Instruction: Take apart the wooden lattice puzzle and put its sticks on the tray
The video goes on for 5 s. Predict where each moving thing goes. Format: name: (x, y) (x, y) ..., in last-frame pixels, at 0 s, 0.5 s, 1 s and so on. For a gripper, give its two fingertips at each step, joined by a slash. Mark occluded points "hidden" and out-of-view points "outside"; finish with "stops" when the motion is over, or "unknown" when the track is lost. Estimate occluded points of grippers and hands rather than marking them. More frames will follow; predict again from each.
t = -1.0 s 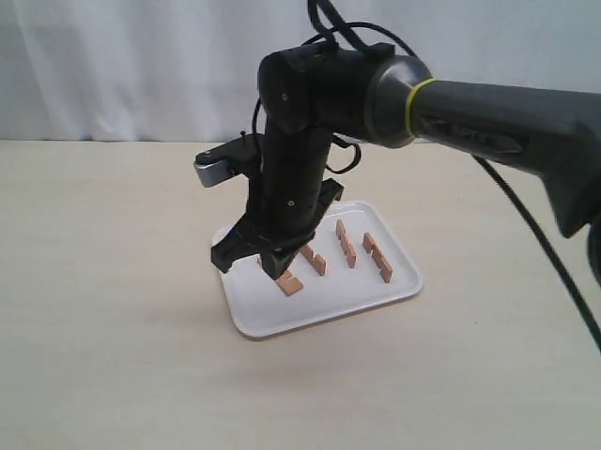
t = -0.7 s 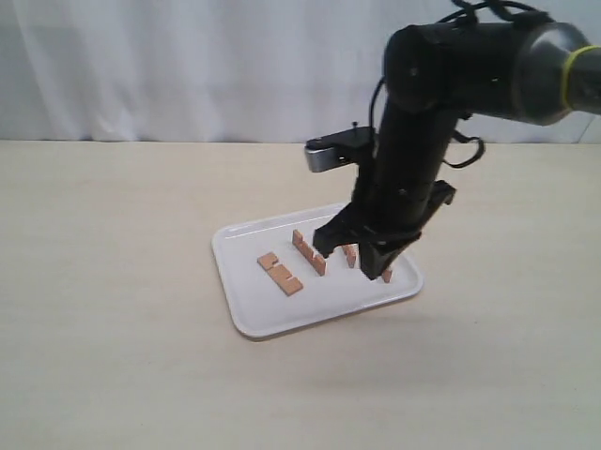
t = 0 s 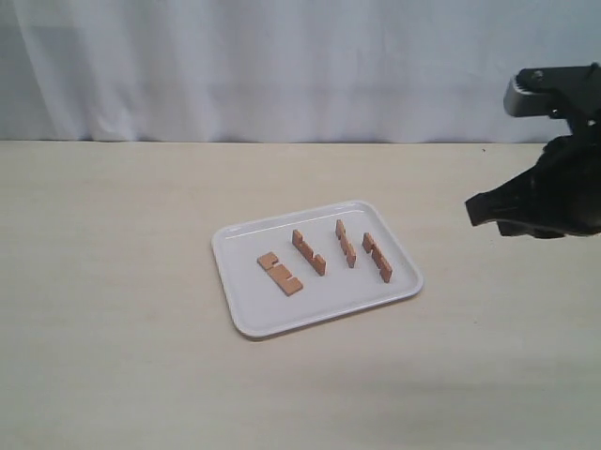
robot's right gripper: (504, 223)/(509, 222) outside outside (597, 332)/outside outside outside outside outside stops

